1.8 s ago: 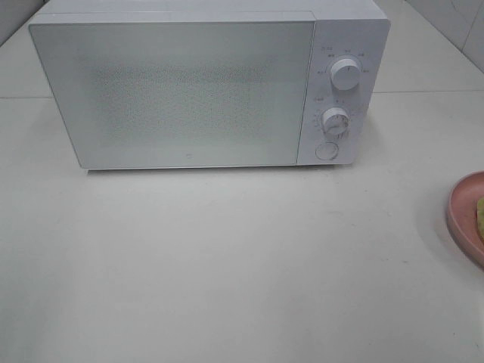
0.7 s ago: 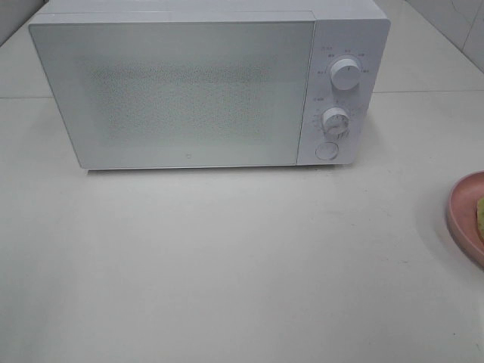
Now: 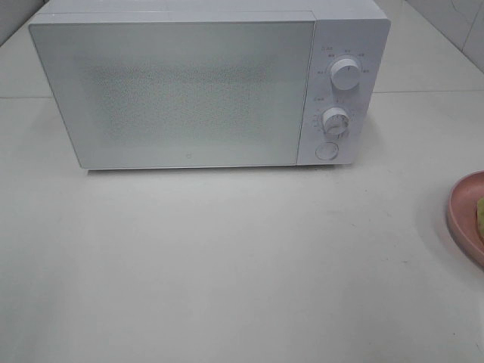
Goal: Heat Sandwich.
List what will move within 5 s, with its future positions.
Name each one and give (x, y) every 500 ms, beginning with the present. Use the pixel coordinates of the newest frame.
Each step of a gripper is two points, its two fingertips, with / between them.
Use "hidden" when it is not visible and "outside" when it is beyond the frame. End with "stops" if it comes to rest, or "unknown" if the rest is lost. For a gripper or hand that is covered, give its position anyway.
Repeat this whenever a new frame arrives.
black robot gripper: outside outside outside (434, 102)/(439, 88) (408, 136)/(414, 123) (374, 159)/(380, 147) (371, 159)/(378, 148) (367, 160)/(376, 149) (378, 170)/(383, 162) (383, 193)/(385, 186) (374, 193)/(376, 186)

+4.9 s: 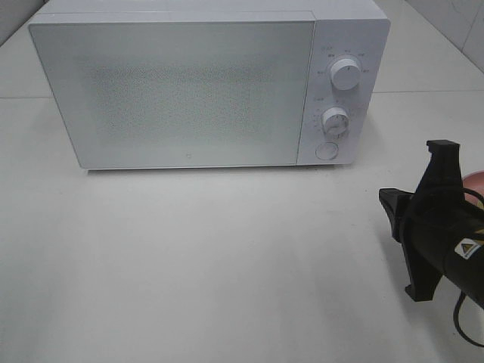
white microwave door: (178, 94) (178, 94) (178, 94) (178, 94) (178, 95) (178, 99) (150, 131) (113, 171) (107, 174) stops
black robot gripper: (380, 197)/(382, 191) (350, 175)/(352, 168) (335, 163)/(336, 157) (329, 159)/(330, 153) (323, 155)/(324, 149) (322, 153)/(323, 148) (322, 153)/(323, 147) (322, 153)/(323, 147) (329, 159)/(330, 154) (343, 188)/(347, 181) (357, 217)/(364, 208)

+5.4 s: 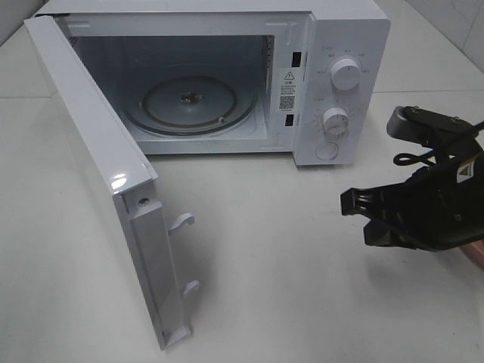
black robot gripper: (368, 240)/(378, 229) (397, 236)/(416, 224) (427, 232)/(454, 219) (447, 227)/(482, 214) (432, 226)/(482, 213) (431, 238)/(480, 227) (434, 248)/(477, 237) (446, 245)/(471, 237) (457, 242)/(467, 235) (463, 237)/(472, 231) (469, 232)/(476, 226)

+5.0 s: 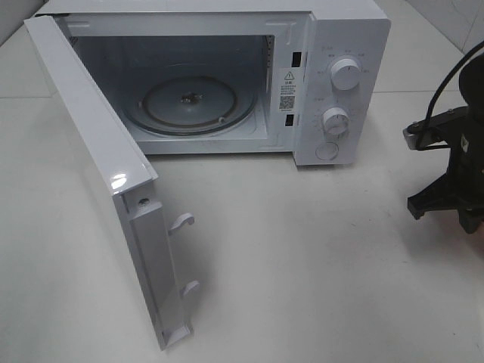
pink plate: hidden hidden (482, 193) (480, 196) (451, 205) (411, 212) (371, 201) (335, 185) (314, 182) (307, 181) (298, 173)
sandwich: hidden hidden hidden hidden (446, 195) (426, 195) (385, 185) (346, 171) (321, 165) (311, 163) (303, 155)
black robot gripper: (469, 232)/(476, 226) (474, 246)/(480, 238) (482, 257)/(482, 247) (466, 262)/(469, 251) (433, 273)/(437, 261) (411, 280)/(414, 267) (394, 264)/(396, 250) (379, 239)/(381, 225) (372, 226)/(375, 212) (373, 216)/(377, 203) (365, 203)/(369, 191)

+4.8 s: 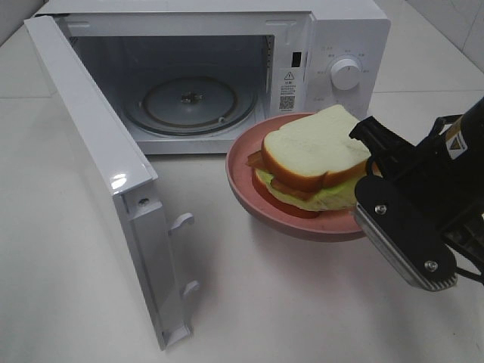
pink plate: (309, 176) (282, 167) (255, 159) (226, 145) (205, 135) (184, 120) (181, 109) (181, 104) (183, 103) stops
sandwich: (313, 158) (288, 150) (262, 143) (233, 131) (211, 122) (192, 108) (190, 98) (189, 93) (190, 92) stops
black robot gripper: (377, 207)/(380, 194) (348, 198)/(352, 185) (320, 189)/(323, 176) (287, 173)/(291, 161) (260, 161)/(263, 150) (231, 145)/(235, 135) (216, 135)/(219, 124) (211, 128)/(213, 119) (208, 127)/(210, 119) (207, 129)/(209, 120) (206, 138)/(209, 106)

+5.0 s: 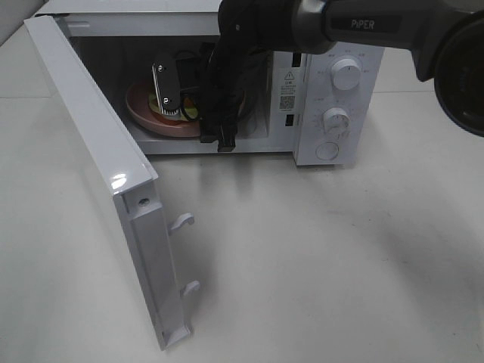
black robot gripper: (206, 138)/(209, 106) (209, 142)/(212, 105) (219, 148)/(222, 107) (236, 156)/(239, 111) (252, 163)/(256, 116) (278, 178)/(283, 126) (306, 196)/(313, 139) (340, 219)/(358, 155) (389, 248)/(414, 178) (460, 280)/(472, 209) outside

